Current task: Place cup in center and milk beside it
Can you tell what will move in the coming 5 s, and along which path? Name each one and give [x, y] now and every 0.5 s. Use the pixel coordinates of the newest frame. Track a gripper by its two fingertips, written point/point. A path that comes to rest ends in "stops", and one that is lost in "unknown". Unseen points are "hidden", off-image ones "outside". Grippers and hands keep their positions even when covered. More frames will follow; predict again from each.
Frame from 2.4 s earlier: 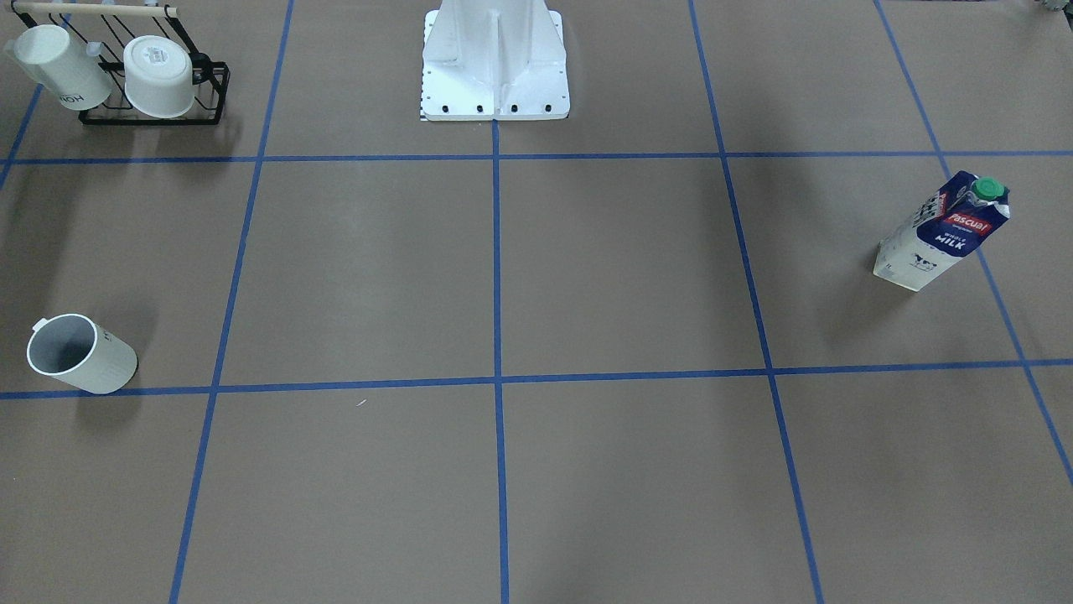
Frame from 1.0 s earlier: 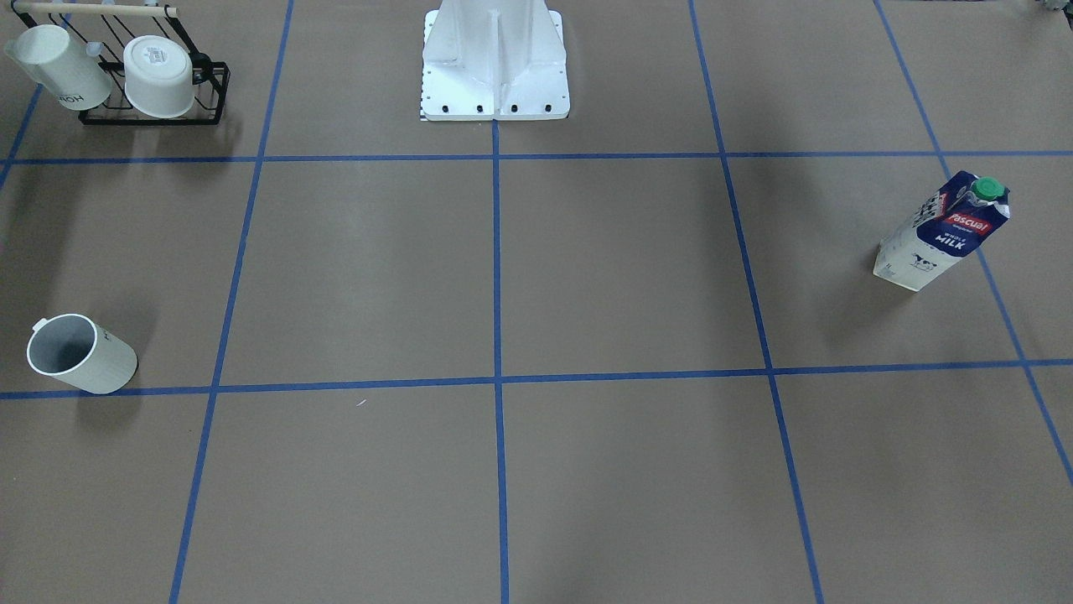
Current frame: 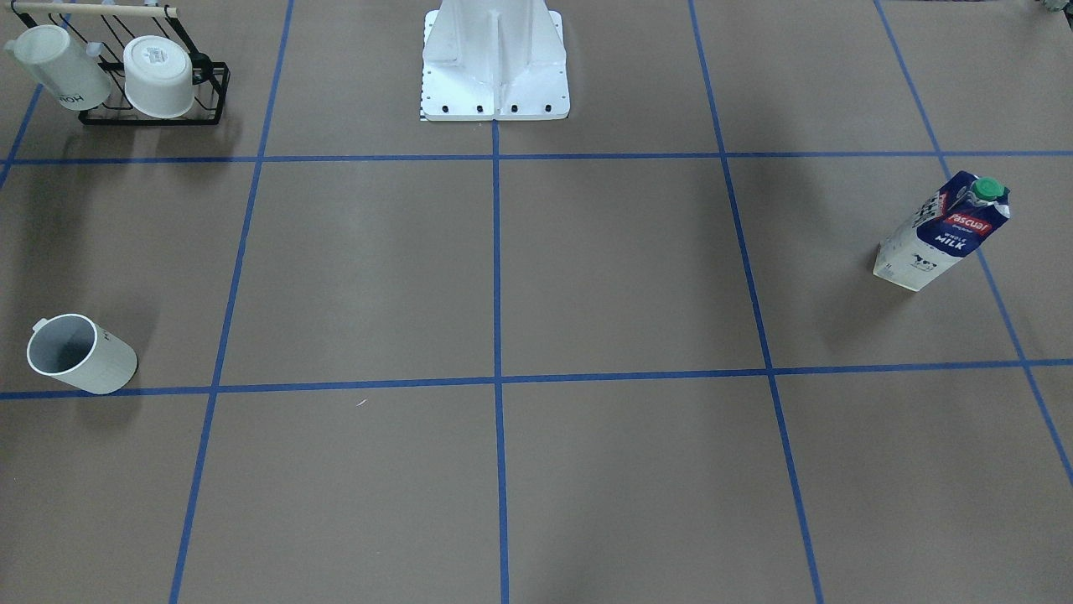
white cup: [82, 354] [82, 354] [82, 354] [82, 354] [90, 361] [101, 372] [141, 381] [338, 380] [460, 370] [484, 360] [479, 364]
robot's right gripper: outside outside [71, 327]/outside [74, 338]/[1, 359] [71, 342]/[2, 362] [62, 364]/[54, 367] [77, 392]/[73, 393] [294, 390]/[291, 391] [441, 363]/[438, 364] [457, 357]/[447, 359] [442, 361]/[376, 369]

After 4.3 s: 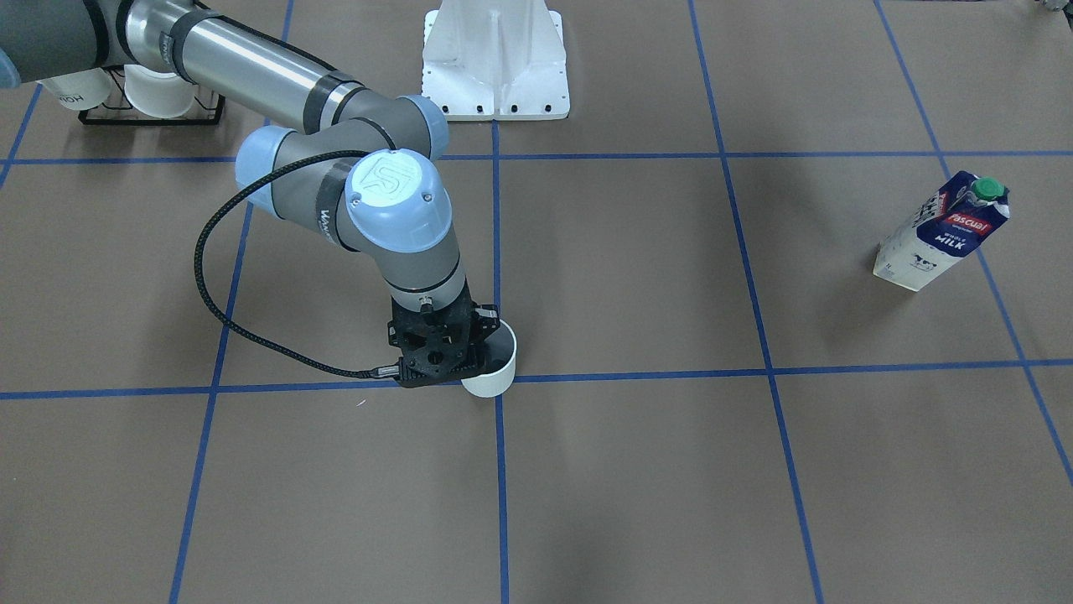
milk carton with green cap: [942, 232] [942, 232] [942, 232] [942, 232] [942, 232] [942, 232] [942, 232] [940, 232] [895, 245] [849, 259] [725, 305]
robot's left gripper: outside outside outside/[1063, 185] [1062, 190]/[991, 170] [1035, 198]/[966, 177] [1020, 206]/[953, 186] [1015, 215]/[950, 195] [1002, 221]/[946, 203] [974, 217]/[943, 206] [931, 232]/[895, 222] [759, 281]/[723, 279]
robot's right gripper: [454, 356]/[452, 356] [463, 363]/[422, 369] [333, 353]/[255, 364] [181, 337]/[103, 345] [131, 337]/[54, 340] [126, 338]/[50, 340] [127, 338]/[50, 340] [127, 338]/[51, 340] [128, 337]/[51, 339] [128, 336]/[52, 339] [121, 323]/[46, 326]

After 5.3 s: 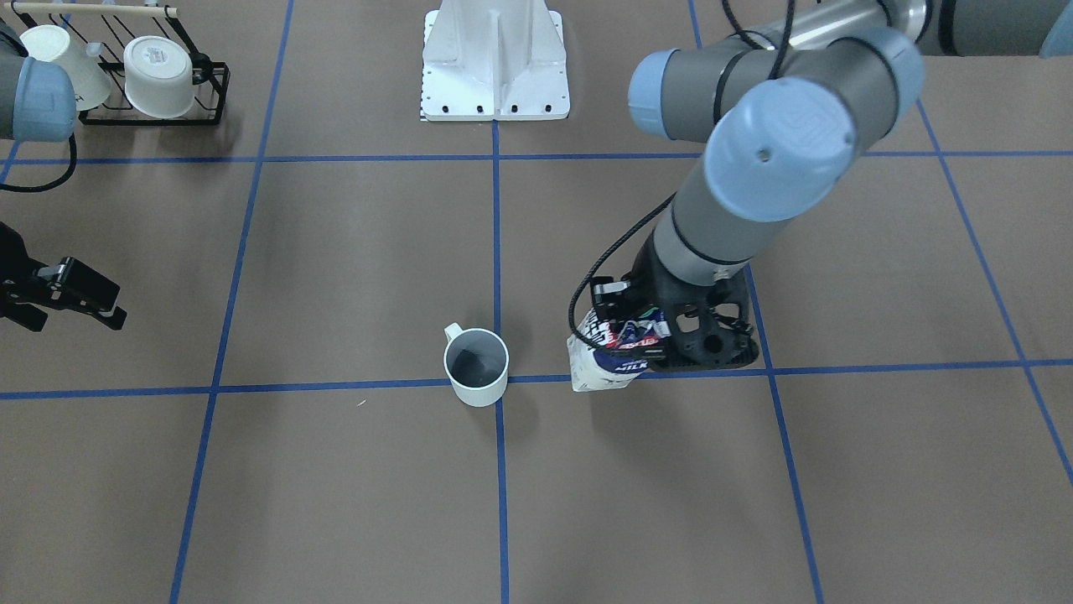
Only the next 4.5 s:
milk carton with green cap: [615, 347] [566, 350] [547, 351] stops
robot's left gripper: [651, 323]/[615, 325] [585, 332]/[551, 335] [583, 331]/[525, 337] [665, 295]/[587, 300] [974, 252]/[894, 246] outside outside stops
robot's right gripper: [119, 322]/[44, 324] [118, 321]/[44, 323] [117, 321]/[43, 323] [107, 332]/[32, 332] outside outside outside outside outside outside

